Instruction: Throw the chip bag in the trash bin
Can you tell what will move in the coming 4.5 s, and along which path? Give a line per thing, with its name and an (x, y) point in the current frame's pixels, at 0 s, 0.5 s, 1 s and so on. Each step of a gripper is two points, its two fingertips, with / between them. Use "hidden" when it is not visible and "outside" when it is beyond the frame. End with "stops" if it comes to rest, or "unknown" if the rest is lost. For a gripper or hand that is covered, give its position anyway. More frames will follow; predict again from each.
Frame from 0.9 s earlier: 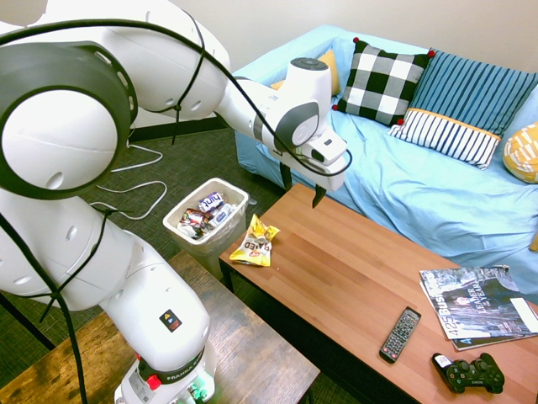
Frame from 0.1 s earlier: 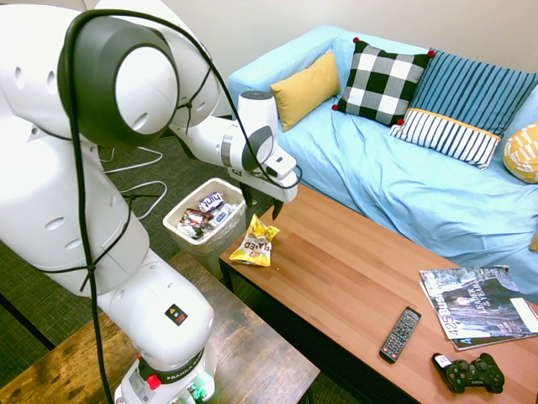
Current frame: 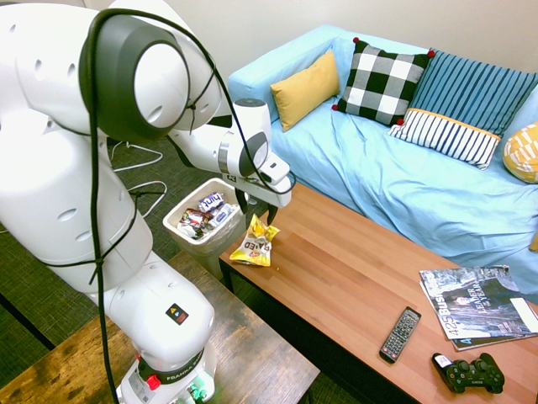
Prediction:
yellow chip bag: (256, 242) (256, 242) (256, 242) (255, 242) (253, 237) (245, 220) (214, 192) (199, 188) (199, 191) (206, 207)
gripper: (269, 222)/(247, 211) (259, 238)/(238, 229) (266, 242)/(246, 233) (265, 242)/(246, 232) (263, 239)/(252, 234) (256, 215)/(253, 213) (215, 181)/(215, 181) (199, 185)/(199, 185) (203, 186)/(202, 186) (209, 186)/(200, 184)

